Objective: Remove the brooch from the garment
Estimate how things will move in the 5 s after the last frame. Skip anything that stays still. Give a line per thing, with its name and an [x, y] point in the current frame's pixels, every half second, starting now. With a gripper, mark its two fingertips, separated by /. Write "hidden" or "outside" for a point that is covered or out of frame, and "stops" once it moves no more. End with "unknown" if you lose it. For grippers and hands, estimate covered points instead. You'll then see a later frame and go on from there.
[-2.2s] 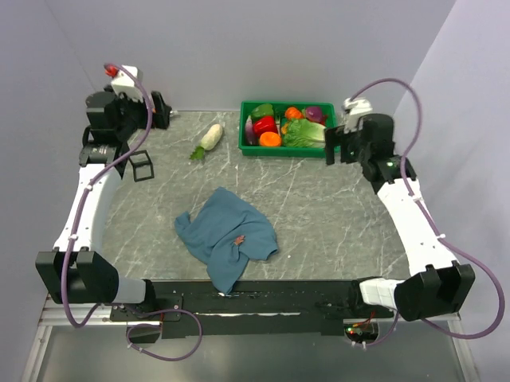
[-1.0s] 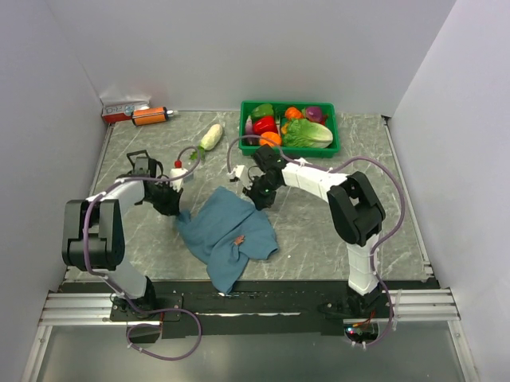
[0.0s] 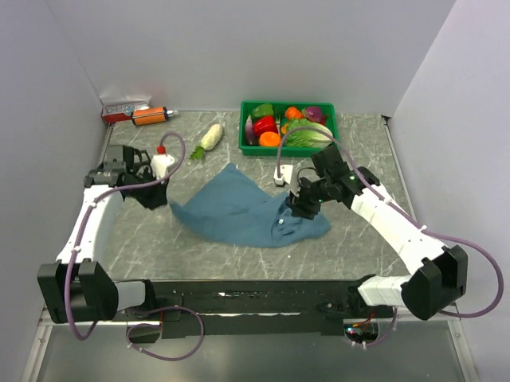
blue sleeveless shirt: [245, 213] [241, 216] [241, 216] [241, 216] [251, 205] [254, 202] [255, 202] [255, 203] [243, 165] [232, 113] [240, 148]
red leaf-shaped brooch: hidden hidden hidden hidden hidden hidden hidden hidden hidden [242, 138] [257, 172]
robot's left gripper: [165, 200]/[166, 201] [169, 197]/[174, 201] [167, 203]/[173, 207] [163, 209]/[170, 213] [163, 211]/[169, 215] [185, 213]/[187, 217] [191, 225]/[193, 231] [188, 232]/[190, 238] [178, 187]/[178, 187] [151, 64]/[151, 64] [148, 99]/[148, 99]
robot's right gripper: [292, 214]/[294, 203] [290, 193]/[293, 182] [283, 195]/[287, 187] [285, 198]/[285, 198] [291, 159]/[291, 159] [294, 159]/[294, 159] [294, 160]/[294, 160] [295, 161]/[295, 161] [313, 132]/[313, 132] [336, 70]/[336, 70] [367, 108]/[367, 108]

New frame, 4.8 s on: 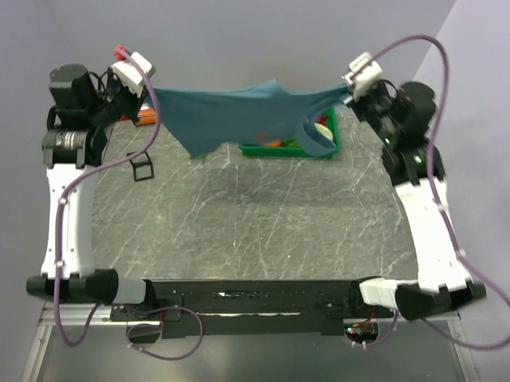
blue sleeveless shirt: [241, 116] [240, 195] [246, 216] [245, 206] [245, 208] stops
red leaf-shaped brooch: [261, 136] [252, 225] [258, 237] [259, 224] [260, 224] [260, 224] [259, 224] [257, 227] [257, 228] hidden hidden
robot's left gripper: [150, 87]/[150, 87] [155, 114]/[155, 114] [187, 180]/[187, 180] [186, 154]/[189, 156] [189, 178]/[195, 183] [188, 229]/[190, 232] [184, 236]/[186, 239] [193, 201]/[196, 206] [210, 179]/[215, 181] [206, 176]/[211, 177] [203, 174]/[208, 176]
robot's right gripper: [353, 84]/[353, 84] [369, 148]/[369, 148] [322, 175]/[322, 175] [316, 154]/[321, 151] [314, 176]/[319, 169] [320, 226]/[321, 223] [326, 240]/[326, 238] [320, 229]/[321, 226] [264, 209]/[266, 194] [255, 230]/[252, 209] [256, 235]/[250, 219]

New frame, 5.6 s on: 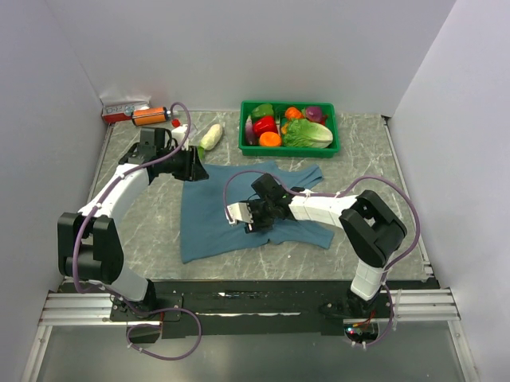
robot's left gripper: [202, 174]/[208, 176] [202, 176]/[208, 177] [202, 180]/[208, 181] [202, 180]/[208, 181] [203, 180]/[208, 181] [206, 184]/[211, 185] [205, 192]/[210, 192] [205, 191]/[210, 191] [205, 190]/[210, 190] [205, 188]/[211, 188] [207, 186]/[212, 186]
robot's right gripper: [255, 227]/[252, 213] [255, 221]/[254, 211] [257, 216]/[257, 211] [259, 211]/[259, 209] [258, 200]/[258, 200] [257, 209]/[258, 204] [251, 219]/[253, 210] [252, 220]/[253, 209] [253, 213]/[254, 207] [257, 203]/[257, 203] [258, 205]/[258, 205]

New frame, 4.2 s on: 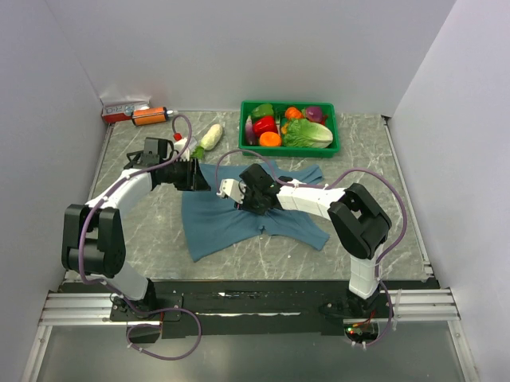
robot's left gripper: [205, 188]/[210, 188] [206, 186]/[211, 186] [207, 186]/[212, 186] [216, 190]/[220, 191] [238, 197]/[241, 200] [247, 212]/[249, 214] [251, 215]/[253, 218] [252, 217]/[254, 219] [254, 217]/[256, 219] stops
robot's right gripper: [254, 210]/[255, 204] [257, 204]/[257, 204] [259, 205]/[259, 205] [262, 204]/[262, 204] [252, 209]/[252, 209] stops

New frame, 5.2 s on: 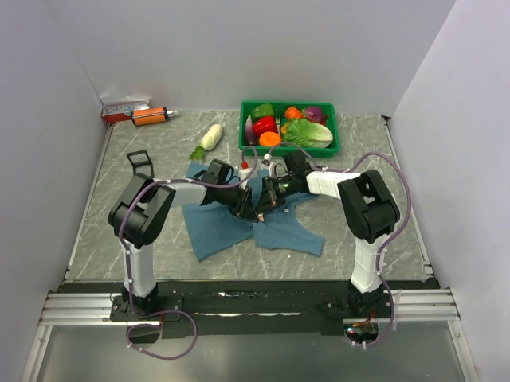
red leaf-shaped brooch: [260, 217] [256, 218] [256, 219] [257, 219] [257, 218] [258, 218] [259, 216] [261, 215] [260, 215] [257, 215] [258, 205]
robot's left gripper: [258, 219]/[259, 220] [249, 215]/[252, 219] [251, 213]/[254, 218] [252, 215]/[254, 218] [251, 212]/[254, 217] [256, 221]/[257, 223] [259, 221]/[259, 221] [260, 221]/[260, 221] [258, 218]/[259, 217] [247, 212]/[250, 214] [236, 209]/[241, 213]
robot's right gripper: [254, 212]/[254, 212] [250, 213]/[250, 213] [251, 213]/[251, 213] [253, 213]/[253, 213] [253, 213]/[253, 213] [253, 212]/[253, 212] [253, 211]/[253, 211] [254, 211]/[254, 211] [254, 209]/[254, 209] [251, 211]/[251, 211] [255, 197]/[255, 197]

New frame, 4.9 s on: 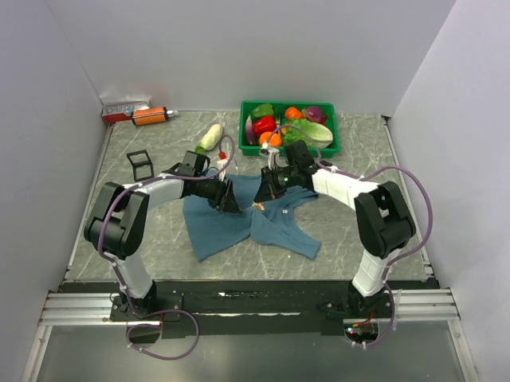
red leaf-shaped brooch: [258, 206] [253, 196] [258, 191] hidden hidden hidden hidden [245, 177] stops
robot's left gripper: [237, 209]/[242, 213] [233, 209]/[238, 212] [225, 205]/[233, 209] [226, 214]/[232, 217] [227, 213]/[233, 216] [213, 195]/[219, 200] [223, 168]/[228, 175] [233, 168]/[235, 175] [238, 170]/[240, 175] [242, 171]/[242, 171] [242, 171]/[242, 171]
robot's right gripper: [255, 200]/[255, 200] [250, 189]/[250, 189] [256, 185]/[256, 185] [255, 182]/[255, 182] [251, 160]/[251, 160] [255, 146]/[255, 146] [243, 165]/[243, 165] [243, 169]/[243, 169] [241, 167]/[241, 167] [241, 168]/[241, 168] [241, 169]/[244, 165]

